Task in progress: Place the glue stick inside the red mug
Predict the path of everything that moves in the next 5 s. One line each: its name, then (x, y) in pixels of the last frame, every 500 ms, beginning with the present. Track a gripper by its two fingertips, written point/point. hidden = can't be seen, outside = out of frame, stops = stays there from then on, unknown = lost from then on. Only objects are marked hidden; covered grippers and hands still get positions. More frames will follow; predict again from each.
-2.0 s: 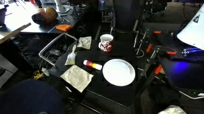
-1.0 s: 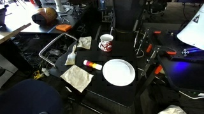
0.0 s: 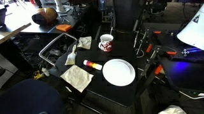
gripper: outside outside outside (93, 11)/(84, 18) (92, 31)/(82, 41) (91, 42)/(82, 52) (92, 50)/(84, 61) (92, 51)/(84, 61) (93, 54)/(86, 64) (92, 56)/(85, 66) (91, 61)/(87, 66)

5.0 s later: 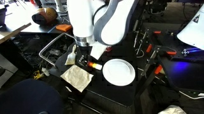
glue stick: (93, 65) (92, 66) (90, 61) (90, 51) (93, 43) (97, 34) (100, 29) (101, 30) (103, 31) hidden (101, 25)
gripper: (91, 61)/(87, 66) (90, 62)/(87, 65) (88, 58)/(85, 61) (88, 47)/(84, 49) (91, 37)/(87, 40) (96, 28)/(92, 30) (99, 23)/(94, 25) (100, 23)/(96, 26) (105, 20)/(101, 22) (105, 14)/(101, 16) (101, 15)/(96, 17)

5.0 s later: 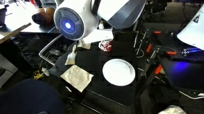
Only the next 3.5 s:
gripper: (101, 15)/(96, 17) (104, 19)/(99, 21) (104, 21)/(99, 22) (105, 25)/(100, 25) (107, 27)/(102, 27) (108, 28)/(102, 29) (111, 29)/(99, 30) (110, 25)/(98, 26)

